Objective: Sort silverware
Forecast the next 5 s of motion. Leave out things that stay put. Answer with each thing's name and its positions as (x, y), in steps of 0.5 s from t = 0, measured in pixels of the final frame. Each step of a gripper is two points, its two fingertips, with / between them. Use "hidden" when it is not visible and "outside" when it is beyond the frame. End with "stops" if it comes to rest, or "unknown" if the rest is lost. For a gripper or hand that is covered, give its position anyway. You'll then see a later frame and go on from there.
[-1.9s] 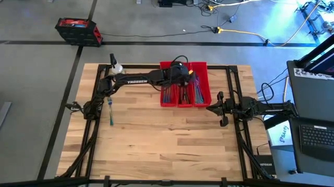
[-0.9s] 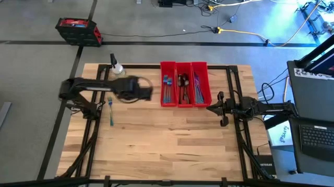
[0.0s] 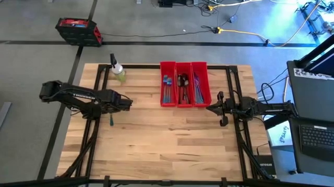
iridescent metal fork: (111, 111) (111, 111) (111, 111) (111, 111) (114, 111) (128, 112) (127, 112) (128, 113) (131, 113) (135, 113) (138, 113)
robot's left gripper: (109, 110)/(114, 109) (112, 109)/(117, 107) (110, 111)/(114, 109) (108, 109)/(113, 107) (111, 110)/(116, 108) (126, 112)/(130, 110) (127, 111)/(132, 110) (128, 110)/(129, 110) (129, 110)/(129, 110) (129, 110)/(130, 110) (138, 110)/(138, 110)

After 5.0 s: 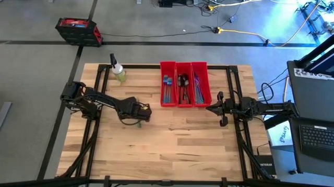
iridescent metal fork: (138, 113) (153, 101) (166, 85) (172, 79) (169, 84) (169, 86) (169, 88) stops
robot's left gripper: (138, 110)/(138, 110) (153, 100)/(153, 100) (164, 80)/(164, 80) (174, 73)/(174, 73) (169, 76)/(169, 76) (169, 80)/(169, 80) (168, 80)/(172, 80) (167, 77)/(171, 79) (160, 92)/(163, 96) (153, 100)/(155, 103) (142, 101)/(143, 105)

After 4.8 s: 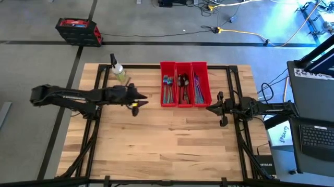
robot's left gripper: (148, 98)/(149, 102) (139, 109)/(139, 113) (138, 113)/(138, 118) (136, 110)/(135, 114) (132, 107)/(132, 111) (129, 104)/(129, 109) (129, 110)/(128, 115) (129, 107)/(129, 112) stops

